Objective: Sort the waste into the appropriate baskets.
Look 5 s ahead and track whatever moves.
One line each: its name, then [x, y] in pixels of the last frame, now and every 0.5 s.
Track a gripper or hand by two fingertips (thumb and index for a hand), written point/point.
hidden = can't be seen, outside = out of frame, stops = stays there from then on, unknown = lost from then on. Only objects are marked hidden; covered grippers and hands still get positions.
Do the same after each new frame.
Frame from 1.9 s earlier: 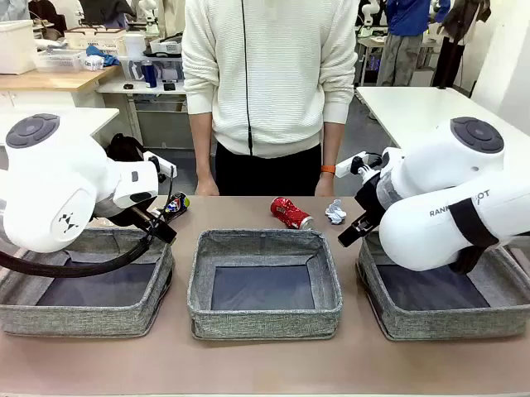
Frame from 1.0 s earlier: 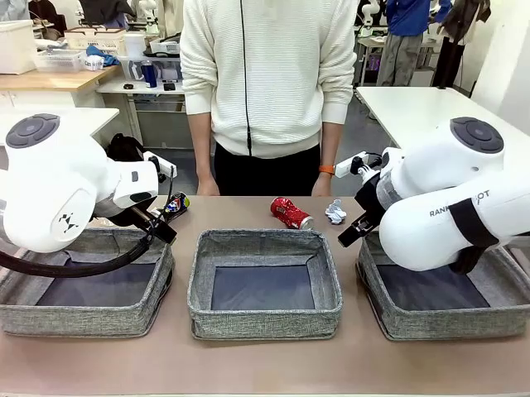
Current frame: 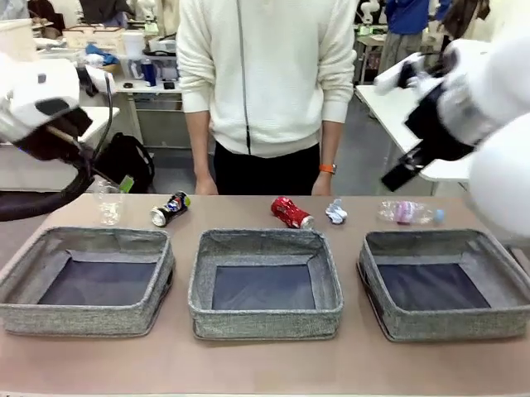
hand on the right: [312, 200]/[319, 211] [311, 200]/[317, 211] [309, 200]/[316, 211] [309, 200]/[316, 211] [309, 200]/[316, 211] [316, 195]/[326, 207] [335, 184]/[351, 198] [354, 172]/[376, 188] [362, 167]/[386, 184] stops
robot's left gripper: [124, 188]/[90, 171] [123, 188]/[91, 174] [68, 187]/[62, 209] outside stops
robot's right gripper: [418, 155]/[383, 183] [419, 175]/[385, 200] [426, 215]/[405, 206] outside outside outside outside outside [528, 213]/outside [413, 178]/[393, 172] [482, 166]/[459, 183]

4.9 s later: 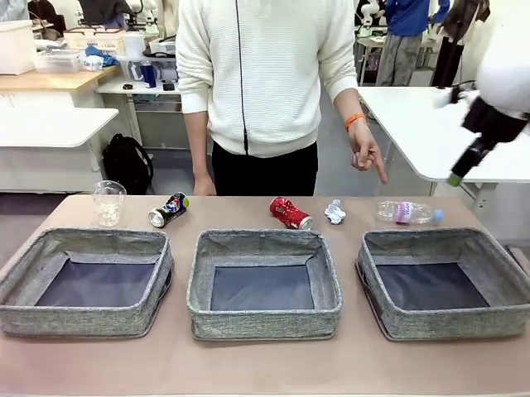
clear plastic bottle with blue cap: [409, 213] [409, 213] [409, 213] [409, 213] [409, 213] [408, 212] [410, 210] [412, 208] [424, 199] [462, 169] [472, 152]
hand on the left: [214, 199]/[206, 210] [216, 199]/[208, 210] [216, 199]/[207, 210] [215, 199]/[207, 210] [214, 200]/[206, 210] [213, 200]/[205, 211] [213, 200]/[205, 211] [213, 200]/[205, 211] [214, 200]/[206, 211] [211, 200]/[203, 211] [204, 201]/[197, 211]
hand on the right: [361, 165]/[385, 182] [364, 165]/[388, 181] [361, 164]/[385, 182] [359, 164]/[383, 182] [358, 164]/[381, 183] [356, 165]/[377, 184] [357, 165]/[378, 184] [357, 165]/[379, 184] [357, 165]/[377, 183] [337, 176]/[350, 189] [301, 198]/[308, 209]
robot's right gripper: [467, 166]/[446, 183] [469, 172]/[456, 194] [414, 182]/[423, 201] [415, 192]/[425, 208] [401, 199]/[405, 215] [396, 207]/[400, 223] [401, 213]/[403, 224] [405, 216]/[406, 221] [410, 204]/[411, 208] [473, 159]/[470, 163] [473, 160]/[470, 163]

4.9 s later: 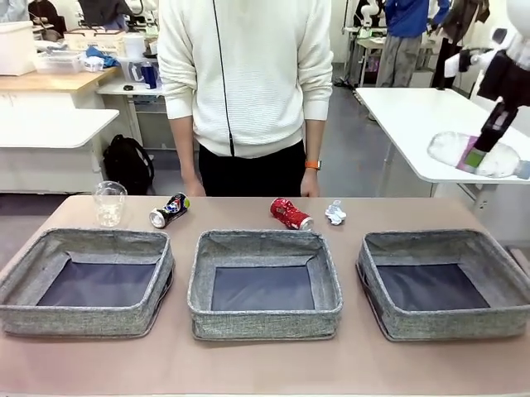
clear plastic bottle with blue cap: [478, 156] [451, 138] [415, 120] [345, 100] [275, 80] [261, 74] stops
hand on the left: [205, 201]/[198, 212] [200, 200]/[193, 210] [197, 199]/[190, 209] [200, 200]/[193, 210] [204, 201]/[196, 212] [209, 201]/[201, 212] [214, 201]/[206, 212] [221, 198]/[213, 207] [207, 183]/[192, 184] [177, 172]/[143, 172] [175, 179]/[133, 189]
robot's right gripper: [472, 158]/[469, 162] [460, 147]/[456, 151] [403, 127]/[391, 128] [300, 111]/[289, 112] [265, 88]/[253, 90] [267, 72]/[255, 73] [263, 75]/[251, 76] stops

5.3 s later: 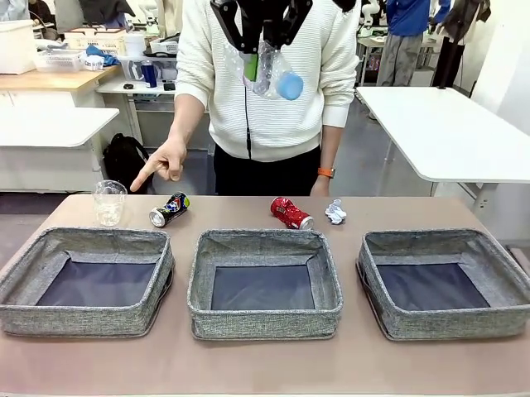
clear plastic bottle with blue cap: [262, 70] [120, 124] [82, 168] [93, 231] [98, 251] [100, 254] [83, 289] [89, 278] [88, 285] stops
hand on the left: [175, 179]/[132, 189] [174, 179]/[130, 189] [174, 179]/[131, 189] [175, 179]/[132, 189] [175, 179]/[134, 189] [175, 179]/[135, 189] [173, 179]/[135, 189] [169, 182]/[144, 191] [222, 192]/[212, 201] [198, 199]/[190, 210] [200, 199]/[193, 210]
hand on the right: [311, 201]/[316, 213] [310, 201]/[316, 213] [310, 201]/[316, 213] [311, 201]/[316, 213] [311, 201]/[316, 213] [311, 201]/[316, 213] [309, 201]/[315, 213] [306, 201]/[312, 213] [292, 199]/[298, 210] stops
robot's right gripper: [262, 74]/[251, 75] [114, 130]/[103, 133] [85, 171]/[75, 175] [90, 231]/[85, 238] [94, 254]/[90, 260] [102, 242]/[82, 266] [100, 243]/[81, 266] [101, 223]/[75, 244] [171, 179]/[122, 172] [220, 190]/[177, 177] [259, 165]/[229, 130]

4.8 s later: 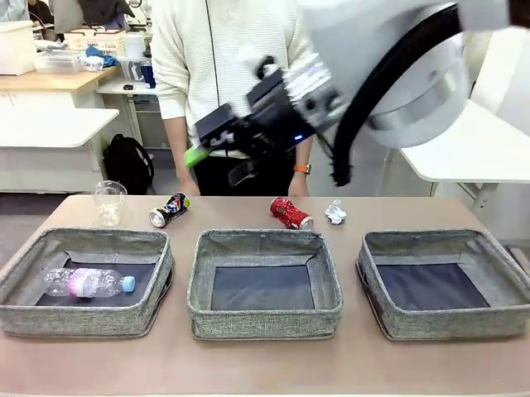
hand on the left: [199, 199]/[191, 210] [202, 199]/[195, 210] [219, 200]/[211, 211] [236, 201]/[227, 212] [226, 200]/[218, 211] [223, 174]/[219, 181] [222, 149]/[217, 155] [217, 153]/[204, 164] [213, 156]/[191, 172] [211, 157]/[186, 176] [212, 158]/[186, 176]
hand on the right: [289, 198]/[295, 209] [297, 199]/[304, 210] [311, 200]/[318, 211] [325, 201]/[331, 212] [316, 201]/[323, 211] [308, 200]/[314, 211] stops
robot's left gripper: outside outside outside outside outside outside outside outside [95, 170]/[80, 188] [136, 201]/[114, 191] [138, 213]/[117, 203]
robot's right gripper: [227, 180]/[186, 160] [325, 174]/[322, 123] [427, 209]/[443, 162] [429, 217]/[448, 174] stops

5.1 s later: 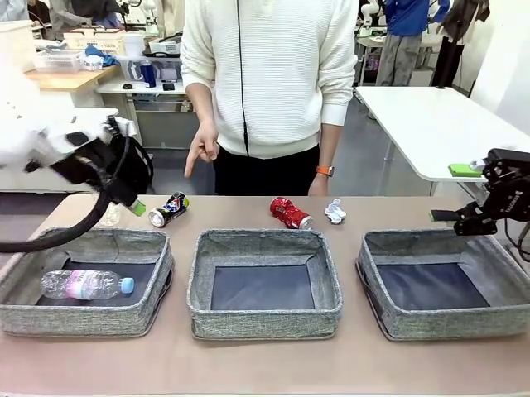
crushed black soda can: [170, 209] [170, 209] [170, 209] [170, 209] [169, 210] [168, 209] [157, 193] [160, 130] [168, 162] [172, 159] [222, 93]
hand on the left: [212, 158]/[186, 176] [213, 159]/[187, 177] [214, 160]/[189, 179] [215, 162]/[192, 181] [216, 163]/[193, 183] [216, 164]/[194, 184] [219, 164]/[206, 182] [212, 198]/[205, 209] [200, 198]/[192, 209] [200, 198]/[192, 209] [212, 199]/[204, 210]
hand on the right: [309, 200]/[315, 211] [309, 201]/[315, 211] [310, 201]/[316, 212] [310, 201]/[316, 212] [309, 201]/[315, 213] [308, 201]/[314, 213] [307, 201]/[314, 213] [296, 199]/[303, 210] [294, 197]/[301, 208] [295, 197]/[301, 208] [302, 198]/[309, 210]
robot's left gripper: [141, 213]/[121, 201] [182, 194]/[163, 182] [182, 212]/[163, 200] [179, 219]/[159, 208] [173, 218]/[169, 216] [175, 219]/[166, 214] [165, 204]/[154, 201] [179, 141]/[161, 148] [185, 175]/[167, 179] [189, 164]/[171, 168] [233, 101]/[208, 105]

